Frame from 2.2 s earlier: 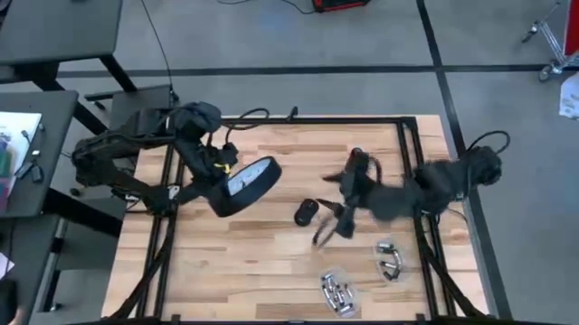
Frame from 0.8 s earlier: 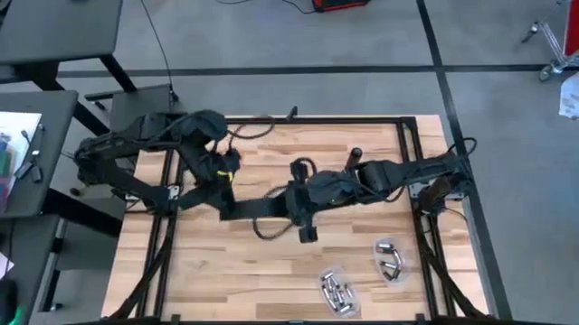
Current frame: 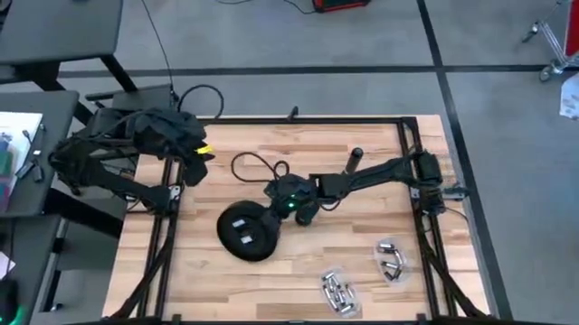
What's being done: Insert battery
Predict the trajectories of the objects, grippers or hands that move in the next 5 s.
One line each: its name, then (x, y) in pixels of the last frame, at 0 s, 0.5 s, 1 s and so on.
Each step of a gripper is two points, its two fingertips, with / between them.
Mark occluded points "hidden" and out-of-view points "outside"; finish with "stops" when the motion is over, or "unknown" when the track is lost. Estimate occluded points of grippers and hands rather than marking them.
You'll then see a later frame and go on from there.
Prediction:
left gripper: (199, 166)/(179, 172) (200, 167)/(180, 173) (201, 168)/(181, 174) (200, 169)/(181, 175) (200, 171)/(180, 177) (199, 172)/(179, 178) (198, 174)/(178, 179) (197, 174)/(177, 180) (196, 175)/(176, 181) stops
right gripper: (268, 220)/(273, 226) (268, 221)/(274, 226) (269, 222)/(274, 227) (271, 223)/(275, 227) (271, 222)/(275, 226) (271, 220)/(276, 224) (269, 216)/(275, 221) (271, 213)/(282, 218) (276, 212)/(296, 214) (317, 230)/(335, 234) (359, 248)/(374, 253)

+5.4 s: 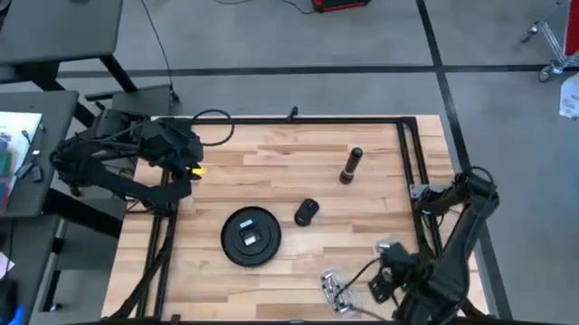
AA battery: (386, 247) hidden hidden hidden hidden hidden hidden hidden hidden (252, 203) (252, 204)
left gripper: (192, 180)/(172, 182) (192, 179)/(172, 182) (192, 179)/(173, 182) (193, 179)/(173, 181) (193, 179)/(173, 181) (193, 178)/(173, 181) (195, 177)/(175, 181) (200, 177)/(182, 183) (228, 184)/(218, 193) (251, 196)/(246, 206) (252, 201)/(249, 207)
right gripper: (392, 262)/(405, 269) (389, 256)/(400, 263) (386, 249)/(395, 257) (385, 245)/(391, 253) (385, 245)/(389, 251) (377, 242)/(381, 248) (340, 231)/(343, 236) (297, 217)/(301, 221) (264, 204)/(268, 208) (254, 201)/(257, 206) (254, 201)/(257, 207)

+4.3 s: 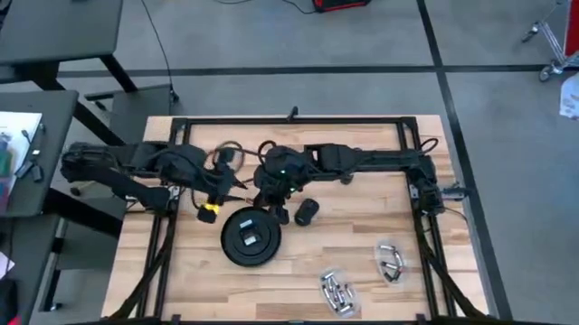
AA battery: (252, 201) (252, 204) (251, 204) (249, 195) (247, 173) (245, 152) (244, 145) (244, 144) (244, 144) (252, 155) (260, 167)
left gripper: (248, 189)/(245, 200) (252, 200)/(248, 208) (252, 201)/(249, 206) (250, 192)/(247, 197) (245, 170)/(244, 176) (241, 148)/(240, 155) (239, 142)/(239, 149) (240, 141)/(240, 148) (241, 140)/(241, 147) (230, 142)/(231, 152) (219, 144)/(222, 156)
right gripper: (254, 200)/(257, 205) (254, 201)/(257, 207) (253, 198)/(257, 207) (250, 183)/(254, 200) (245, 161)/(249, 180) (241, 138)/(244, 159) (240, 135)/(242, 153) (241, 139)/(242, 148) (241, 139)/(242, 146) (249, 152)/(250, 158) (257, 164)/(258, 169)

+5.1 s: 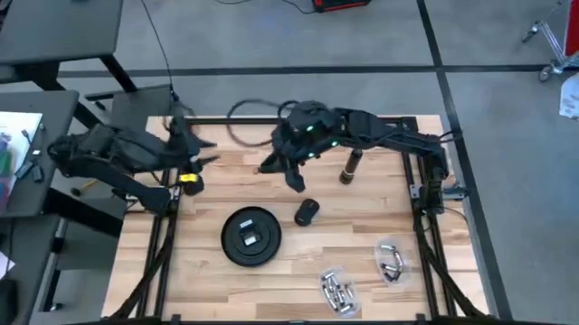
AA battery: (261, 170) hidden hidden hidden hidden (251, 233) (250, 232) hidden hidden hidden hidden
left gripper: (217, 144)/(220, 157) (207, 201)/(203, 212) (216, 229)/(211, 235) (220, 233)/(216, 237) (219, 233)/(216, 237) (219, 233)/(216, 237) (236, 225)/(234, 228) (248, 227)/(246, 231) stops
right gripper: (259, 167)/(260, 172) (253, 215)/(255, 219) (248, 229)/(250, 234) (248, 231)/(250, 236) (246, 230)/(248, 235) (251, 221)/(254, 228) (269, 220)/(278, 225) (272, 224)/(282, 229) (272, 228)/(280, 232) stops

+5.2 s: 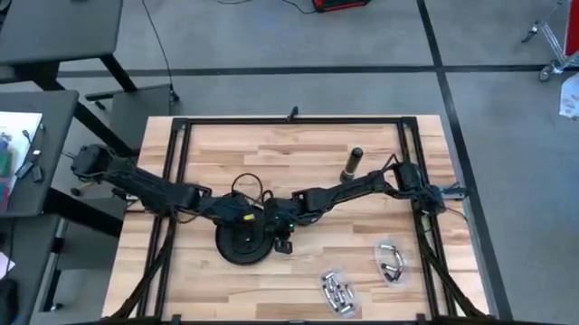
round black wall clock: (245, 236) (246, 236) (250, 239) (243, 237) (234, 233) (232, 231) (232, 232) (233, 234) stops
left gripper: (244, 227)/(242, 231) (246, 228)/(244, 232) (249, 231)/(247, 234) (243, 229)/(241, 233) (225, 224)/(223, 228) (213, 236)/(209, 240) (216, 246)/(210, 252) (224, 247)/(215, 254) (230, 248)/(220, 257) (231, 251)/(222, 260) (233, 254)/(224, 263)
right gripper: (273, 230)/(280, 234) (274, 230)/(281, 234) (275, 230)/(282, 234) (271, 227)/(281, 231) (263, 218)/(277, 223) (261, 216)/(279, 221) (270, 201)/(285, 210) (282, 172)/(291, 191) (292, 151)/(296, 176) (297, 159)/(301, 182) (302, 166)/(306, 189)

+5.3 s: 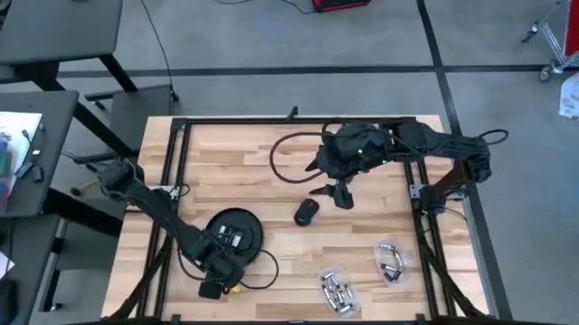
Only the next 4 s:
round black wall clock: (233, 237) (235, 231) (236, 225) (237, 227) (236, 230) (233, 227) (235, 218) (228, 204) (224, 195)
AA battery: (230, 235) (231, 228) (232, 222) (234, 224) (232, 226) (228, 226) hidden hidden hidden
left gripper: (233, 255)/(225, 265) (232, 250)/(226, 259) (230, 246)/(223, 254) (232, 246)/(224, 254) (230, 248)/(224, 255) (227, 244)/(223, 250) (224, 230)/(219, 237) (214, 213)/(210, 220) (208, 202)/(204, 209)
right gripper: (305, 171)/(308, 192) (305, 176)/(309, 198) (305, 178)/(309, 200) (305, 178)/(309, 200) (304, 176)/(308, 198) (301, 171)/(305, 194) (288, 168)/(293, 192) (264, 173)/(269, 198) (250, 177)/(255, 201)

